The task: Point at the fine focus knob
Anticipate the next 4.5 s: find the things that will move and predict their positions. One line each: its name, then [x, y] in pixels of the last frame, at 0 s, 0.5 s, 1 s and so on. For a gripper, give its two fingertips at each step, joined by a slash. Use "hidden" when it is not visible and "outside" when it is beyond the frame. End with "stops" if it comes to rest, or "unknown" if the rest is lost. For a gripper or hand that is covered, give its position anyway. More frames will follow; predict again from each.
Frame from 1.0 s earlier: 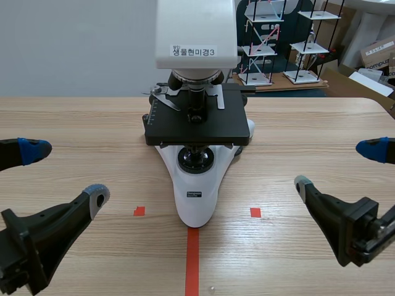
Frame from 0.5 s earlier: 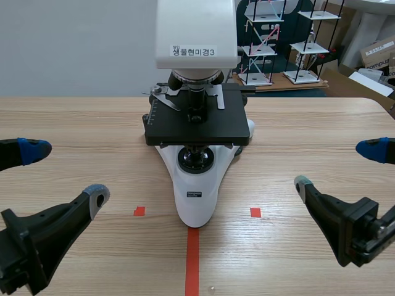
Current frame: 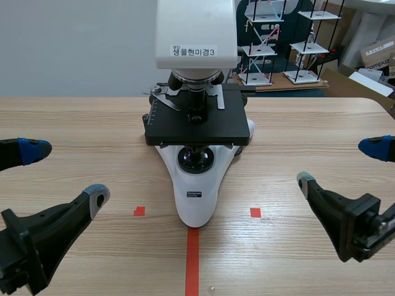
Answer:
robot's right gripper: [313, 178]/[372, 148] [368, 129]/[371, 128] [356, 101]/[357, 101] [319, 81]/[320, 81] [293, 93]/[293, 93] [283, 96]/[283, 96] stops

